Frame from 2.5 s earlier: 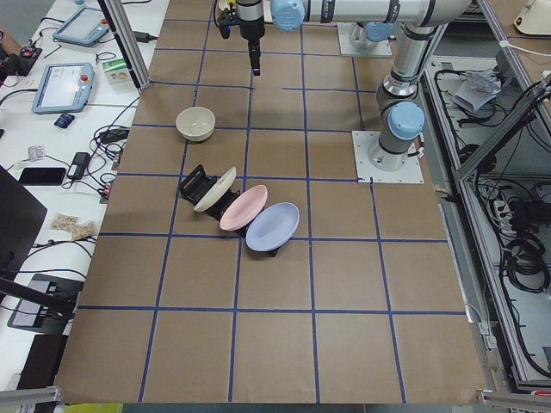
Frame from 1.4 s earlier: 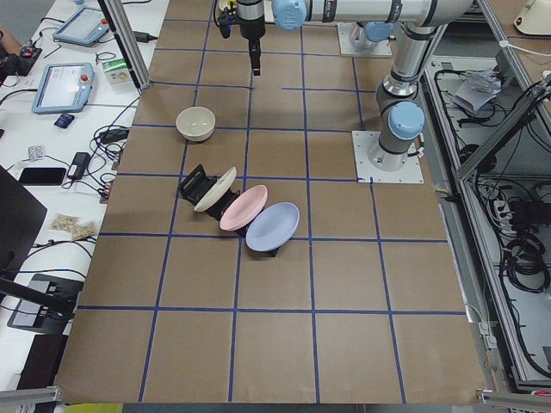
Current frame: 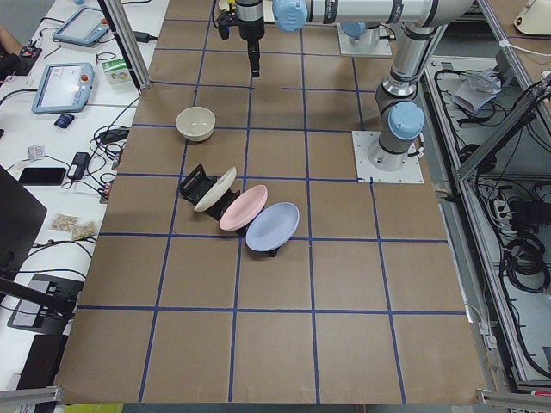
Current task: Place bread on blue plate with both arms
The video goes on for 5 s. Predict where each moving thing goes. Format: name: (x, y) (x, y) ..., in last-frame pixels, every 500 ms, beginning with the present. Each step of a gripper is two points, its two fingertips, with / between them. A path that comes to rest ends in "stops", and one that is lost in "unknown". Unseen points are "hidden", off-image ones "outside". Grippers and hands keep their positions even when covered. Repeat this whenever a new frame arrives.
blue plate: (273, 226) (273, 226) (273, 226) (273, 226) (273, 226) (273, 226) (273, 226) (272, 227) (271, 228) (270, 228) (271, 211)
left gripper: (256, 77)/(255, 71) (259, 111)/(258, 102) (275, 179)/(258, 165) (287, 221)/(263, 205) (296, 235)/(274, 221) (302, 245)/(283, 232) (300, 241)/(287, 230) (298, 238)/(289, 229) (296, 237)/(290, 229) (295, 234)/(291, 229) (297, 216)/(294, 211)

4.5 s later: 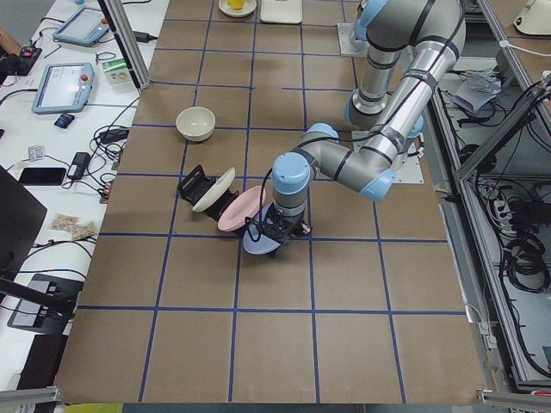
blue plate: (269, 229) (271, 211) (272, 194) (271, 169) (262, 114) (253, 59) (252, 65) (252, 73) (252, 80) stops
yellow ridged bread: hidden hidden hidden (275, 1) hidden hidden hidden hidden (272, 7) (264, 19) (256, 37)
left gripper: (294, 235)/(291, 230) (297, 216)/(294, 211) (299, 197)/(297, 192) (296, 173)/(295, 168) (275, 125)/(274, 120) (253, 76)/(253, 72) (252, 83)/(252, 79) (252, 93)/(252, 89) (252, 101)/(252, 96) (248, 103)/(248, 96) (241, 104)/(242, 94)
right gripper: outside outside outside outside outside outside outside outside (274, 9)/(274, 4) (265, 21)/(265, 16) (257, 40)/(257, 35)

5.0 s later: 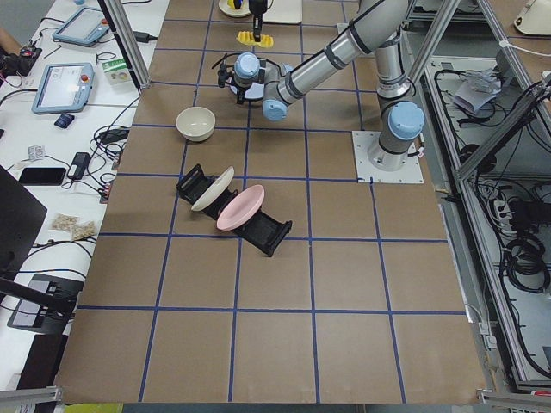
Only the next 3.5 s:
yellow ridged bread: (255, 39) (254, 58) (253, 77) (254, 79) stops
left gripper: (240, 104)/(241, 94) (238, 97)/(238, 88) (235, 89)/(236, 82) (243, 84)/(243, 77) (250, 79)/(250, 71) (258, 73)/(257, 66) (256, 70)/(255, 63) (253, 66)/(253, 59)
right gripper: (257, 42)/(257, 37) (255, 61)/(255, 56) (253, 80)/(253, 75) (250, 73)/(250, 68) (247, 66)/(247, 61) (245, 60)/(245, 54) outside outside

